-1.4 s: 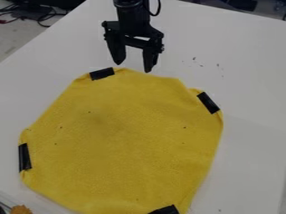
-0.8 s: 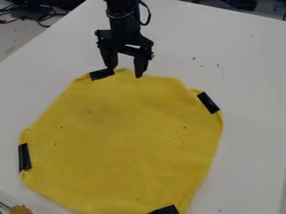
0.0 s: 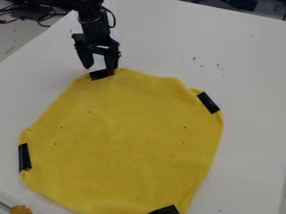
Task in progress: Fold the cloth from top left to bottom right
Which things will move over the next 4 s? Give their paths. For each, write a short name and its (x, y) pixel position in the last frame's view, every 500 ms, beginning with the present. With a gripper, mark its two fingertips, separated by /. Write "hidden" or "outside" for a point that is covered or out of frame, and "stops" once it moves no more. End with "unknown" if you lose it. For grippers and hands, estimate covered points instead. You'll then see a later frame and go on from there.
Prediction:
yellow cloth with black tape: (122, 143) (121, 142) (120, 141) (119, 134) (119, 124) (122, 135) (124, 143) (125, 145) (126, 146)
black robot gripper: (88, 68)/(111, 74) (93, 72)/(109, 75) (97, 73)/(105, 75) (102, 62)/(107, 63) (110, 43)/(115, 44) (124, 74)/(130, 75) (135, 103)/(141, 105) (135, 108)/(146, 114) (132, 109)/(153, 125)

